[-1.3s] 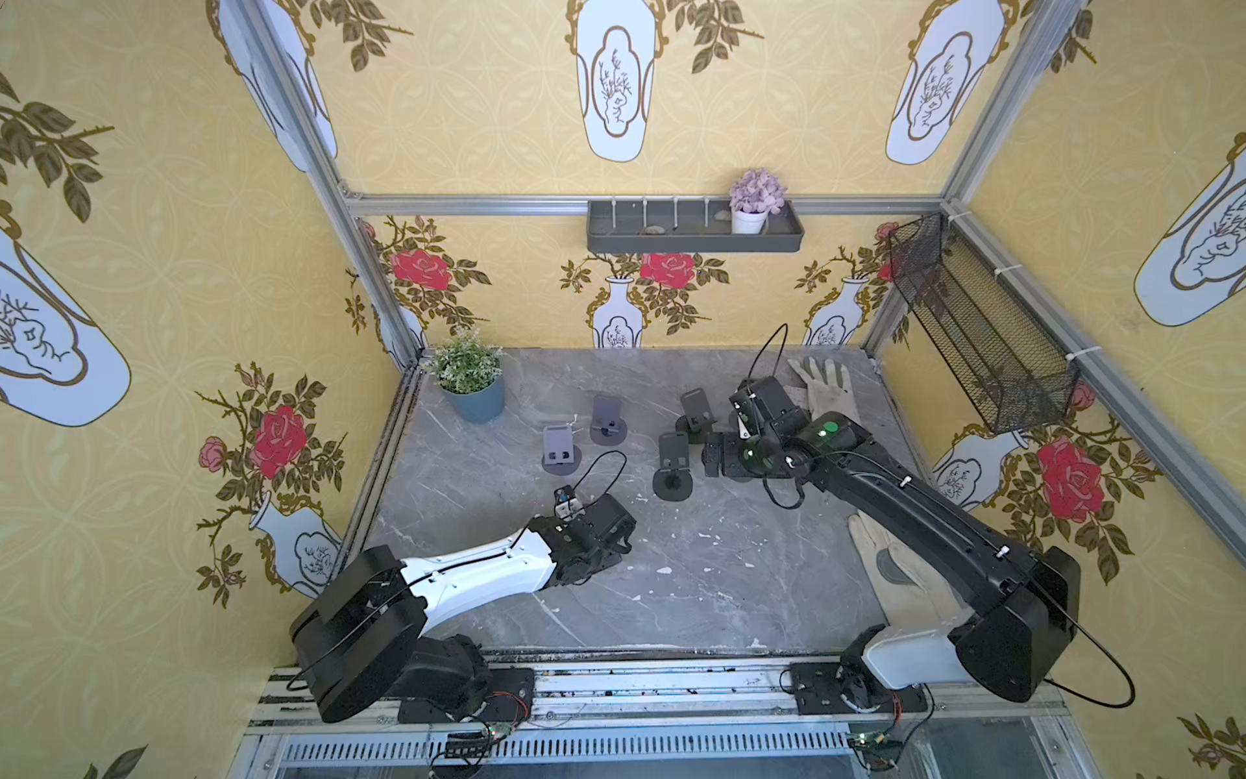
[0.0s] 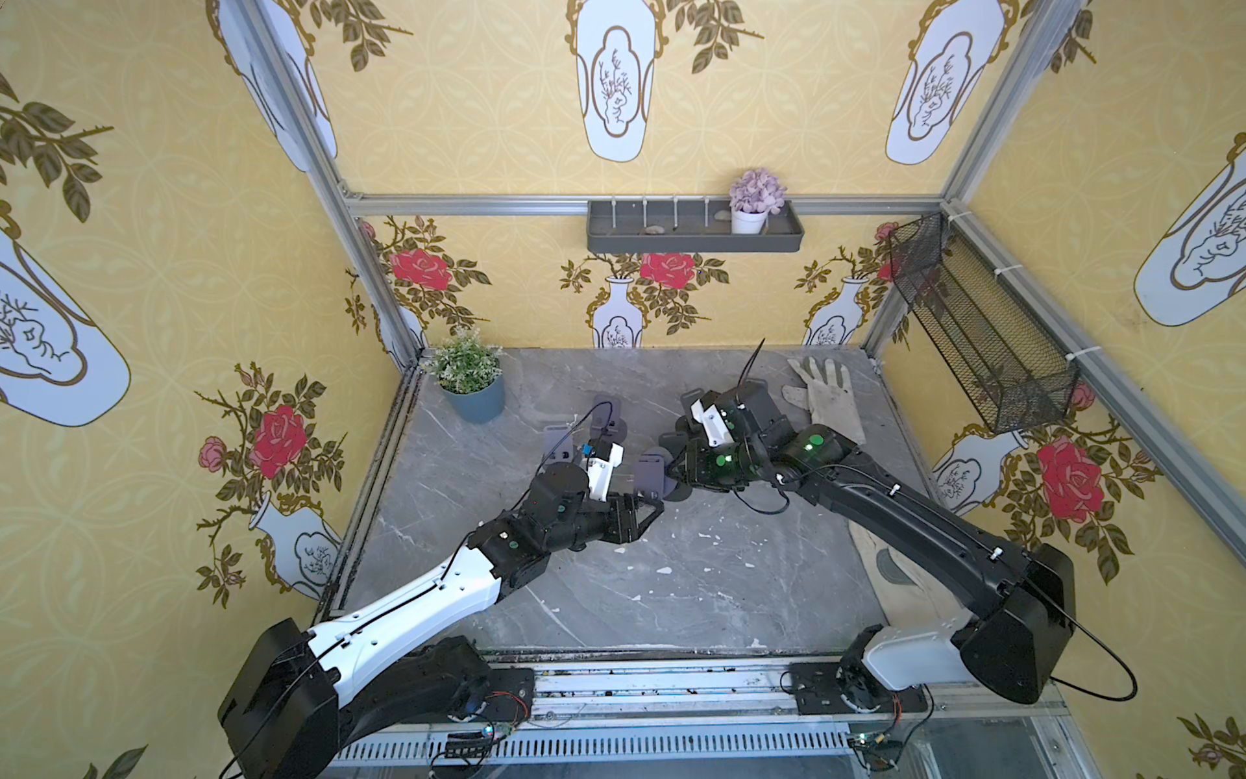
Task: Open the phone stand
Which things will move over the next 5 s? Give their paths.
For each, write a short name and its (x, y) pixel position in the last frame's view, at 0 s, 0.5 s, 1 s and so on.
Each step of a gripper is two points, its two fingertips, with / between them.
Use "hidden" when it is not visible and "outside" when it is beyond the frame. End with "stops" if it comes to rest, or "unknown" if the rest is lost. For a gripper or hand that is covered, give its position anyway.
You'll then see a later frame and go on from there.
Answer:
robot's left gripper: (640, 504)/(660, 507) (638, 506)/(659, 508) (636, 505)/(657, 506) (619, 486)/(639, 489) (621, 482)/(645, 488) (619, 472)/(653, 482) (630, 470)/(658, 479) (631, 462)/(650, 468) (630, 459)/(648, 464) (617, 445)/(638, 450) (610, 454)/(630, 458)
robot's right gripper: (667, 472)/(681, 475) (657, 476)/(670, 478) (649, 478)/(652, 478) (659, 470)/(662, 470) (660, 468)/(663, 467) (657, 478)/(659, 477) (655, 481)/(657, 480) (654, 482)/(656, 481) (657, 477)/(659, 476) (657, 468)/(659, 468) (669, 461)/(671, 462)

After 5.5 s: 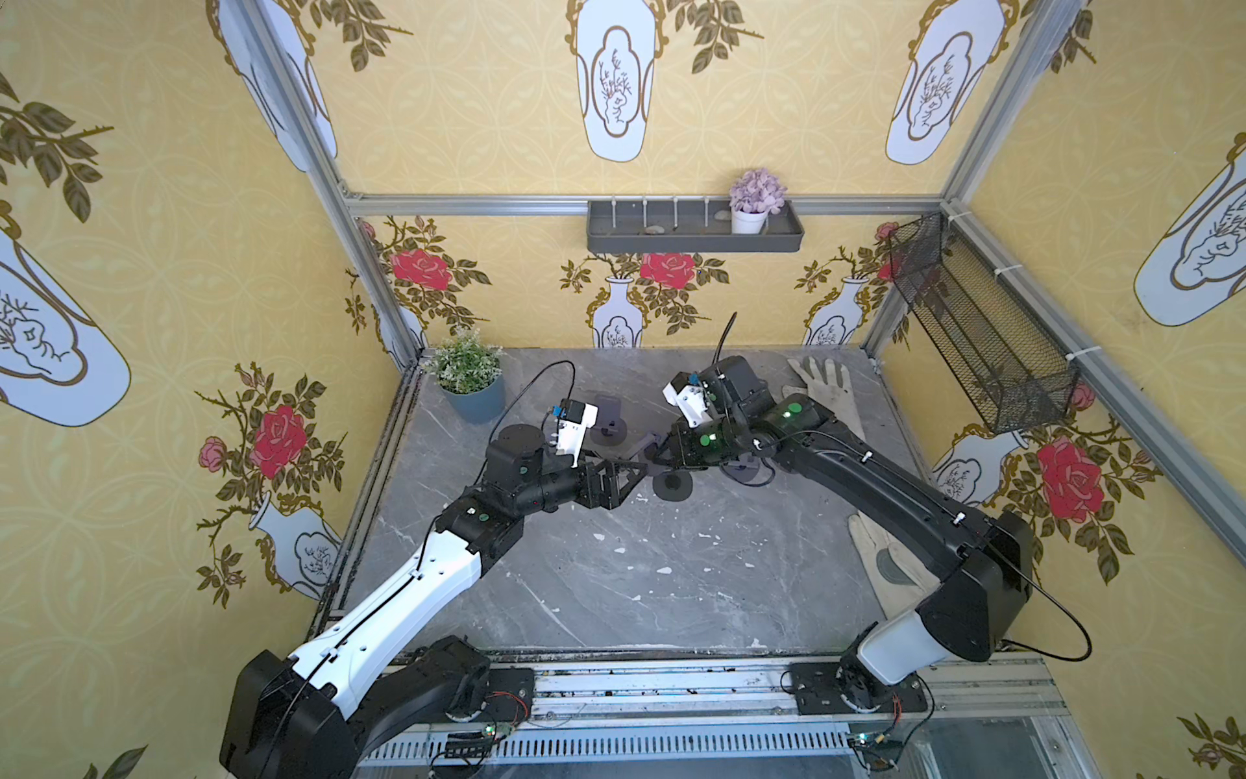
purple folding phone stand: (650, 456) (639, 452) (635, 452) (626, 455) (615, 469) (608, 480) (611, 486) stops
robot's left gripper: (613, 458)/(646, 469) (616, 446)/(645, 460) (613, 445)/(634, 454) (602, 437)/(625, 445) (567, 460)/(594, 457) (583, 472)/(611, 466) (589, 477)/(616, 470) (593, 484)/(619, 478) (590, 472)/(636, 462) (547, 437)/(600, 432) (484, 463)/(538, 460)
robot's right gripper: (654, 459)/(656, 459) (641, 464)/(643, 464) (636, 464)/(638, 464) (623, 452)/(658, 454) (652, 464)/(692, 463) (675, 466)/(718, 468) (689, 464)/(733, 468) (688, 464)/(734, 467) (688, 463)/(733, 466) (706, 448)/(752, 455) (801, 446)/(850, 462)

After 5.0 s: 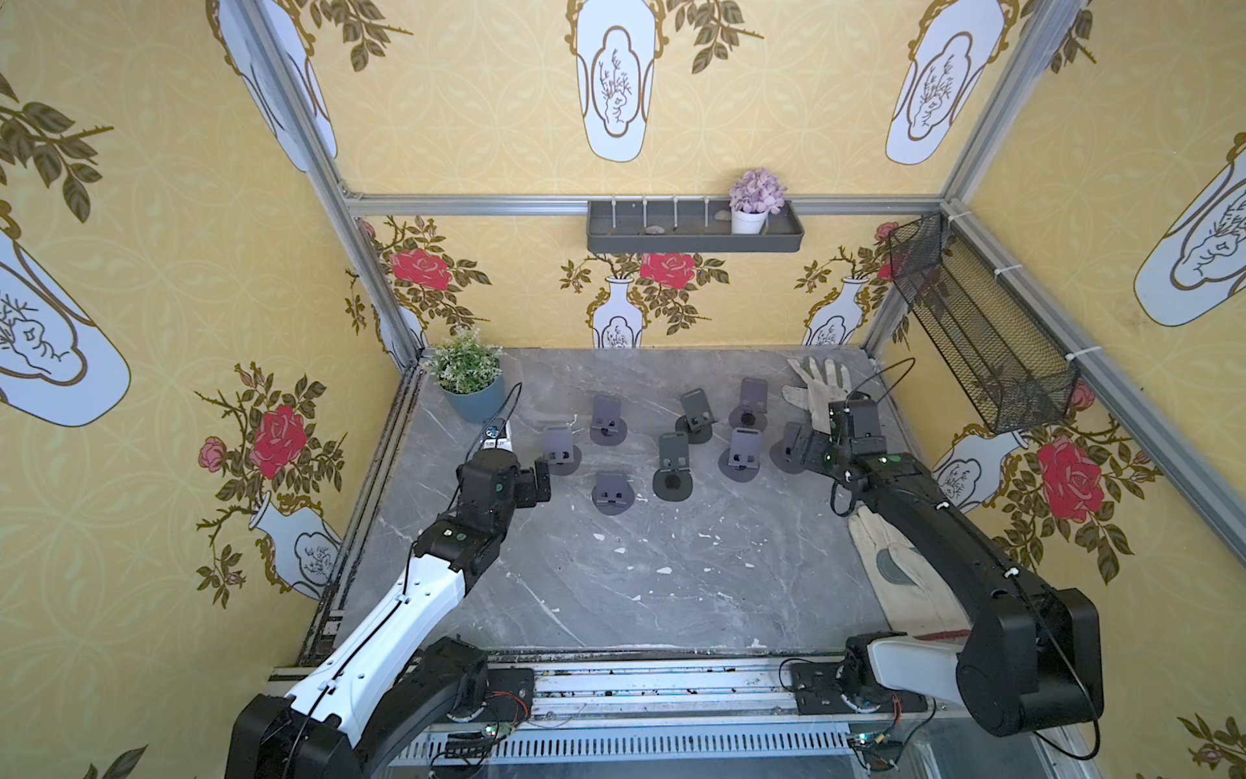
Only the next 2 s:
robot's left gripper: (487, 462)/(541, 460) (444, 486)/(495, 471) (444, 479)/(495, 466) (447, 471)/(498, 459) unknown
robot's right gripper: (798, 444)/(847, 460) (811, 468)/(859, 478) (825, 481)/(873, 495) (828, 472)/(876, 486) unknown

